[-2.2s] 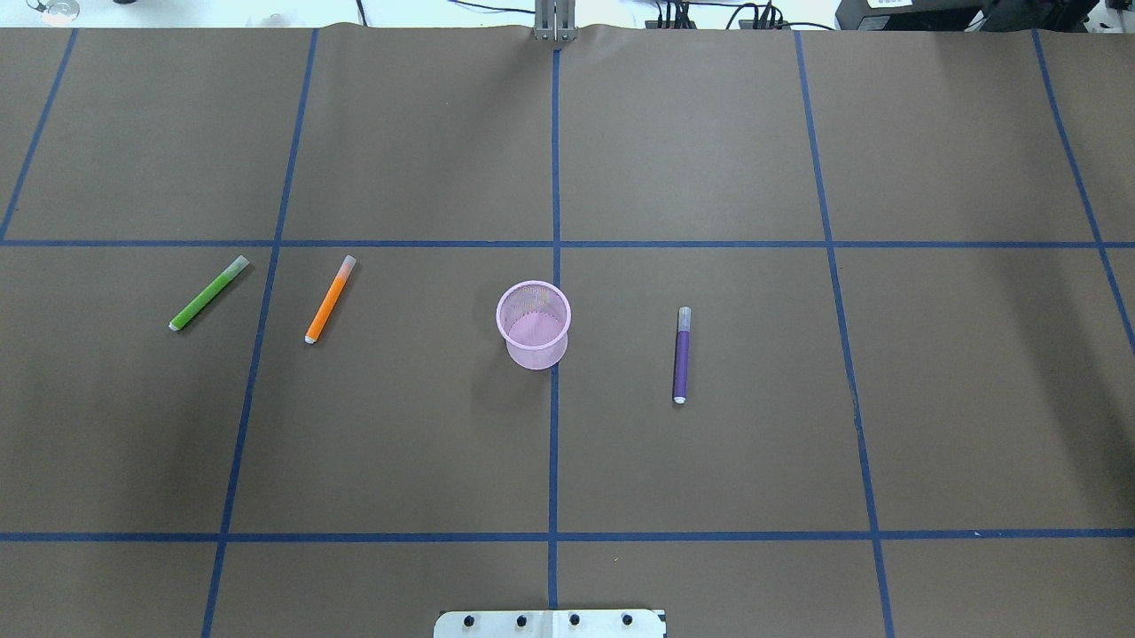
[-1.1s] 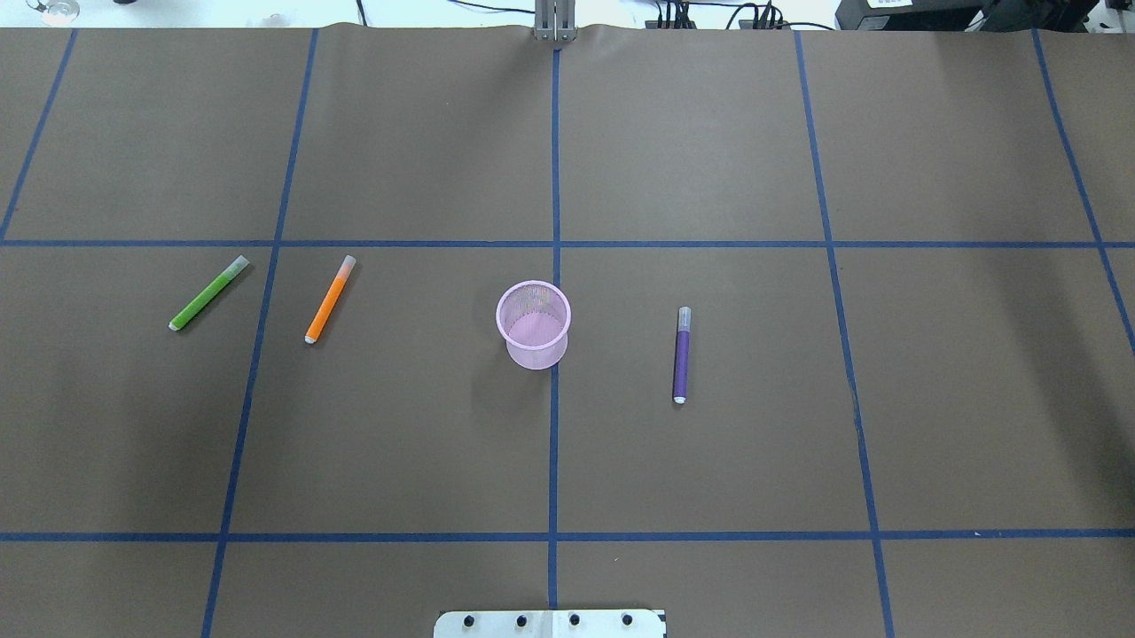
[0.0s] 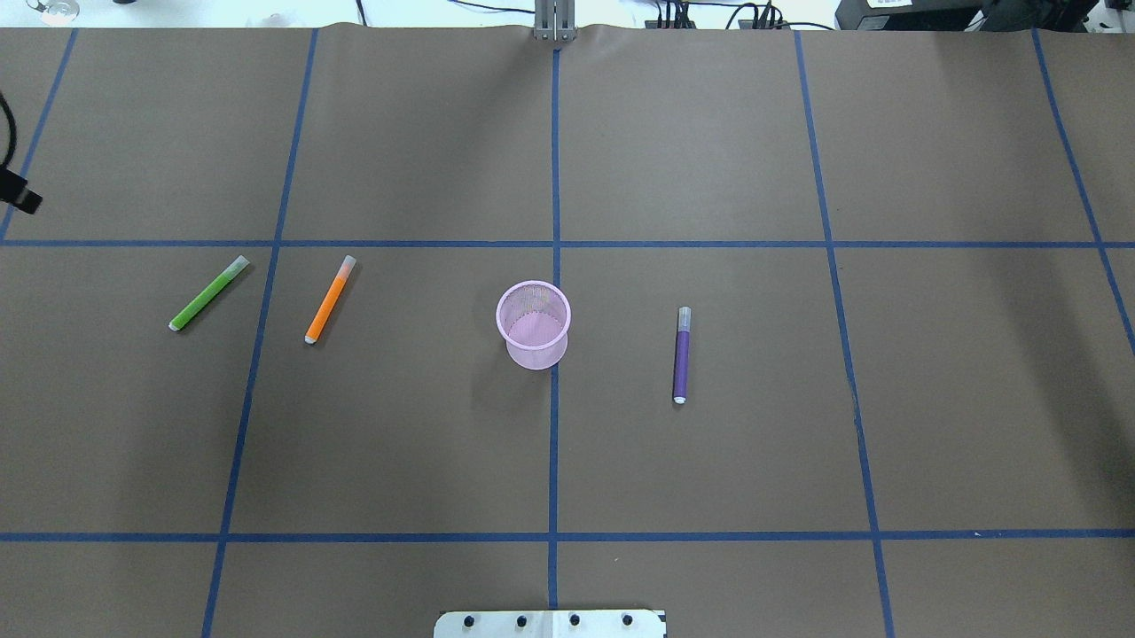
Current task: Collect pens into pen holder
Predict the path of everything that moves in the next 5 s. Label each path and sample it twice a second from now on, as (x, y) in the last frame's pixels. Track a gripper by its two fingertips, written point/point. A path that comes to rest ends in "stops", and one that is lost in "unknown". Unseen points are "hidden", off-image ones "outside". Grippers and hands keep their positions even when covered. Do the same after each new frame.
green highlighter pen: (209, 294) (209, 294) (209, 294) (209, 294) (209, 294) (209, 294) (209, 294) (211, 296) (210, 285) (220, 242) (258, 172)
robot's left gripper: outside/(36, 208) (118, 239)/(181, 258) (172, 251)/(227, 273) (191, 257)/(245, 278) (191, 264)/(244, 284) (198, 275)/(250, 296) (202, 279)/(248, 298) (212, 285)/(241, 297) (221, 287)/(230, 290) (208, 233)/(218, 236) (256, 156)/(267, 157)

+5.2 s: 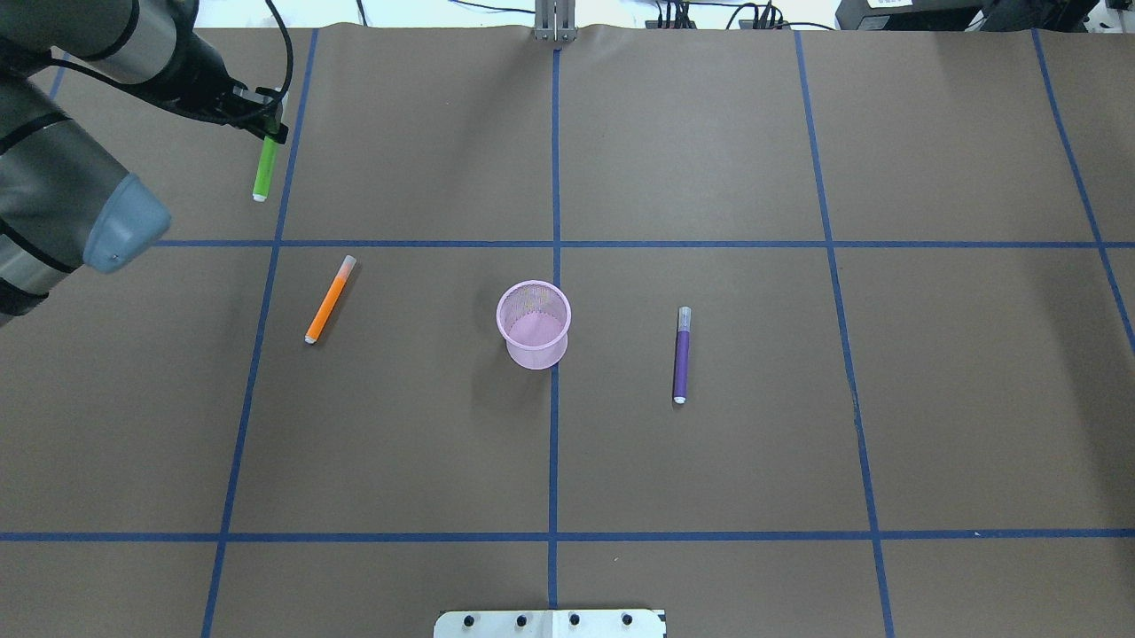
green highlighter pen: (270, 151) (291, 121) (303, 110) (308, 105) (307, 105) (306, 106) (305, 106) (306, 106) (309, 103) (327, 90) (411, 100)
robot's left gripper: (273, 135)/(285, 137) (308, 92)/(319, 94) (312, 88)/(324, 90) (312, 87)/(324, 90) (311, 88)/(323, 90) (310, 89)/(322, 90) (309, 89)/(321, 91) (311, 89)/(322, 91) (312, 88)/(324, 90) (329, 75)/(341, 77) (409, 83)/(422, 84)

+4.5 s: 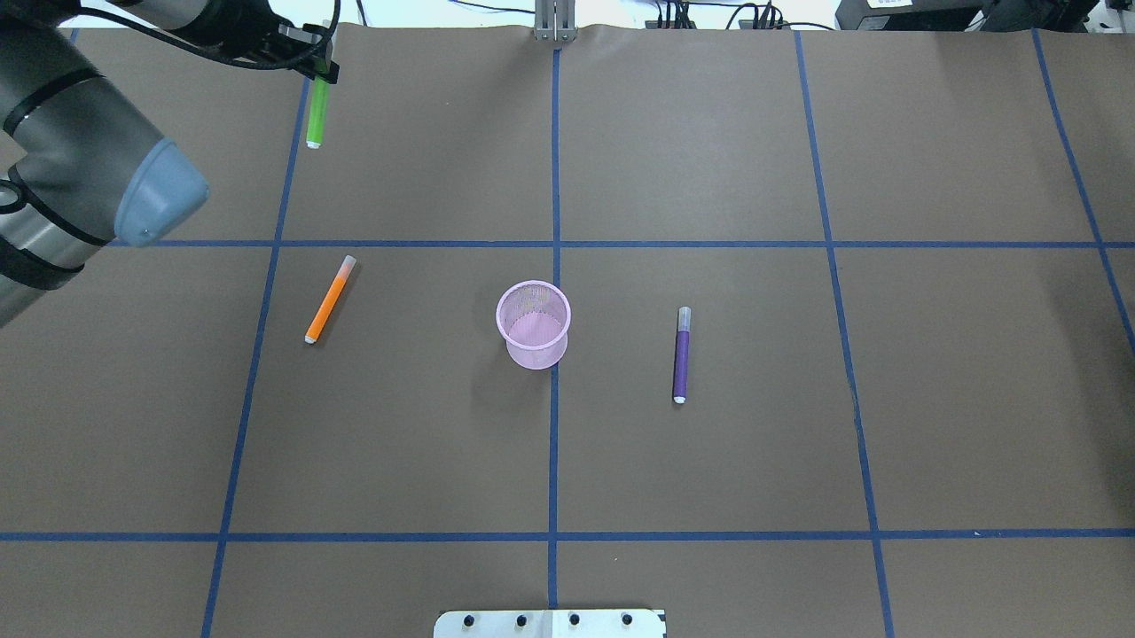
green highlighter pen: (319, 90) (404, 95) (476, 149) (485, 212) (500, 256) (520, 267) (530, 289) (537, 315) stops
yellow highlighter pen: hidden hidden hidden hidden hidden hidden hidden (1106, 163) (1037, 112) (937, 110) (819, 136)
robot's left gripper: (325, 77)/(337, 79) (402, 80)/(415, 81) (469, 134)/(482, 133) (480, 213)/(491, 212) (494, 243)/(505, 243) (515, 255)/(527, 255) (522, 267)/(534, 267) (494, 275)/(554, 277) (401, 234)/(471, 234) (333, 213)/(400, 222) (321, 221)/(381, 238)
robot's right gripper: outside outside outside outside outside outside outside (1102, 152)/(1113, 149) (1041, 87)/(1051, 84) (911, 70)/(921, 68) (786, 116)/(796, 115)

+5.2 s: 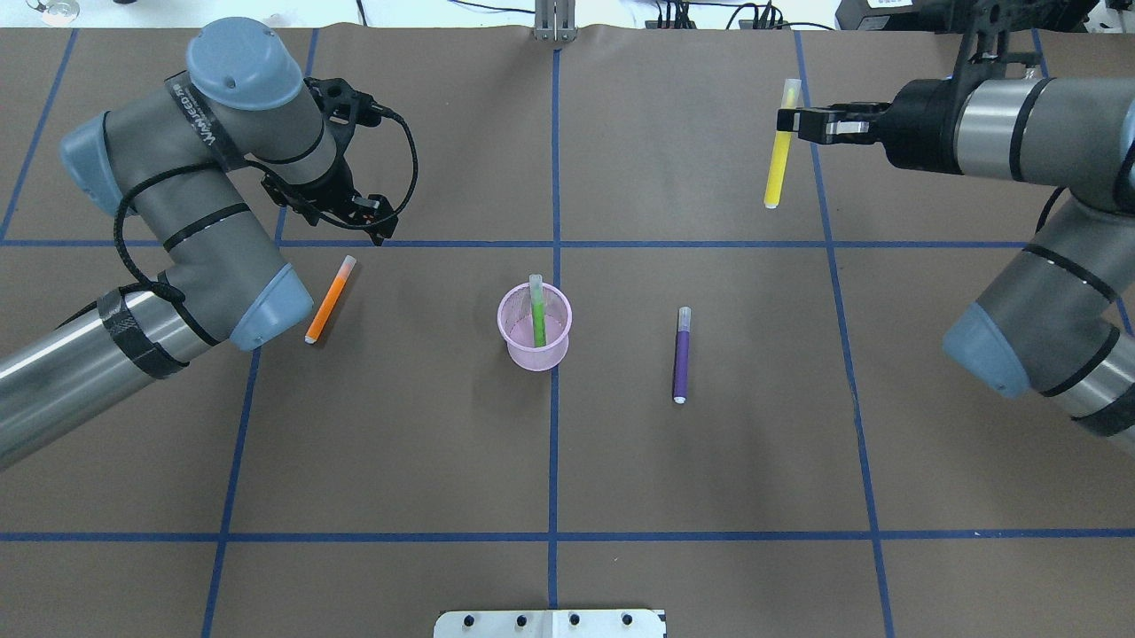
orange highlighter pen: (330, 299) (330, 299) (330, 299) (330, 299) (329, 300) (327, 302) (327, 297) (316, 261) (308, 244) (304, 239) (306, 232)
yellow highlighter pen: (782, 144) (726, 158) (712, 161) (706, 161) (702, 159) (700, 159) (687, 160) (619, 178) (558, 223) (531, 271) (529, 300)
robot's left gripper: (316, 224)/(373, 244) (308, 237)/(359, 259) (317, 253)/(366, 273) (324, 266)/(368, 283) (324, 272)/(359, 286) (332, 282)/(341, 286) (336, 279)/(345, 282) (322, 239)/(332, 243) (313, 225)/(323, 228) (310, 222)/(320, 225) (311, 214)/(321, 217)
robot's right gripper: (763, 126)/(773, 125) (718, 136)/(728, 134) (707, 138)/(717, 136) (703, 137)/(713, 135) (697, 136)/(707, 134) (695, 137)/(706, 135) (687, 135)/(697, 133) (606, 148)/(618, 146) (552, 200)/(564, 197) (518, 256)/(531, 252) (508, 271)/(534, 264)

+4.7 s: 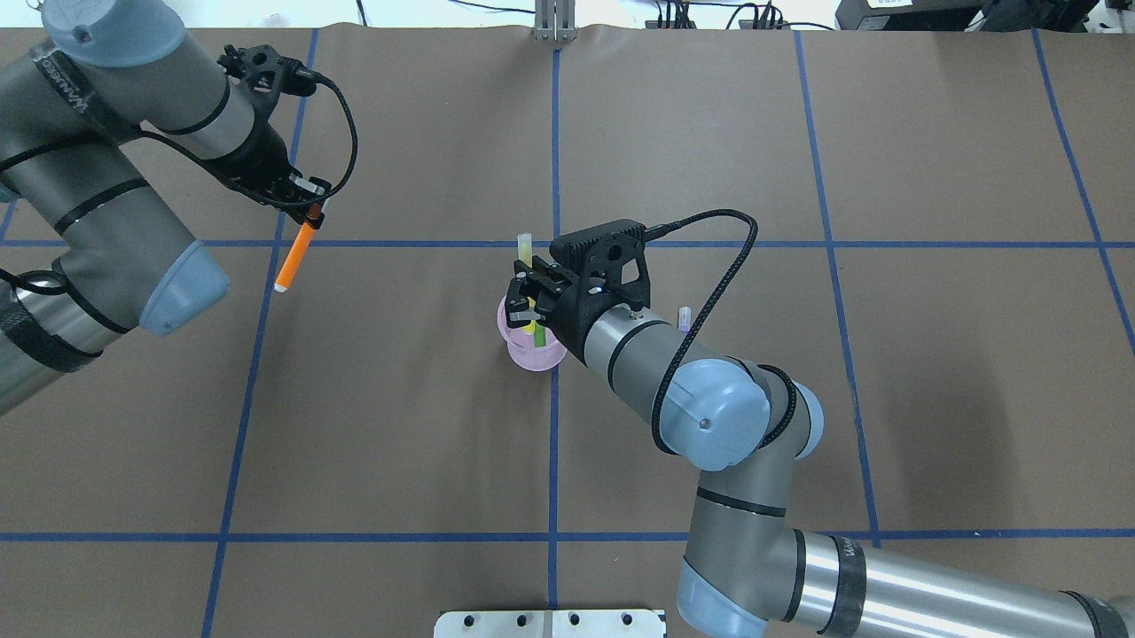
orange highlighter pen: (303, 237) (308, 228) (337, 189) (428, 159) (476, 210) (511, 253) (515, 263) (516, 278) (520, 293) (525, 308) (527, 315)
yellow highlighter pen: (528, 285) (530, 312) (530, 315) stops
robot's left gripper: (308, 219)/(318, 222) (319, 205)/(329, 208) (346, 153)/(357, 155) (421, 128)/(432, 128) (478, 198)/(488, 197) (504, 230)/(514, 230) (505, 237)/(514, 236) (510, 260)/(519, 260) (516, 266)/(548, 266) (475, 224)/(533, 220) (375, 158)/(442, 143)
robot's right gripper: (515, 268)/(528, 264) (499, 271)/(542, 260) (552, 269)/(627, 258) (648, 287)/(724, 286) (659, 311)/(734, 313) (662, 323)/(735, 327) (662, 325)/(734, 329) (660, 325)/(733, 328) (660, 322)/(733, 325) (660, 323)/(732, 329) (656, 342)/(726, 348)

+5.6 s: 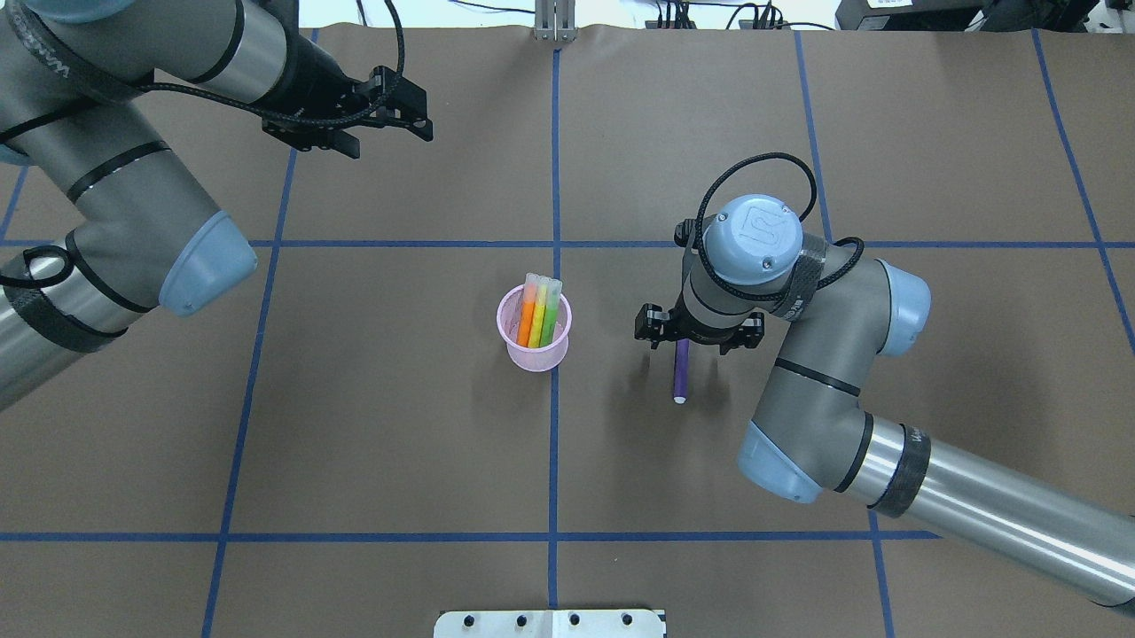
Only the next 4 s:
purple highlighter pen: (681, 356) (681, 356) (681, 356) (681, 356) (681, 356) (681, 355) (682, 353) (675, 330) (652, 262)
robot's left gripper: (362, 150)/(428, 135) (361, 151)/(427, 135) (361, 151)/(427, 136) (361, 152)/(427, 137) (360, 153)/(426, 139) (362, 153)/(428, 140) (362, 153)/(428, 140) (360, 152)/(426, 139) (323, 142)/(388, 136)
robot's right gripper: (654, 345)/(717, 350) (657, 340)/(713, 345) (666, 340)/(709, 343) (660, 337)/(697, 340) (658, 336)/(692, 339) (663, 338)/(695, 341) (667, 338)/(694, 341) (674, 314)/(686, 316) (639, 218)/(652, 220)

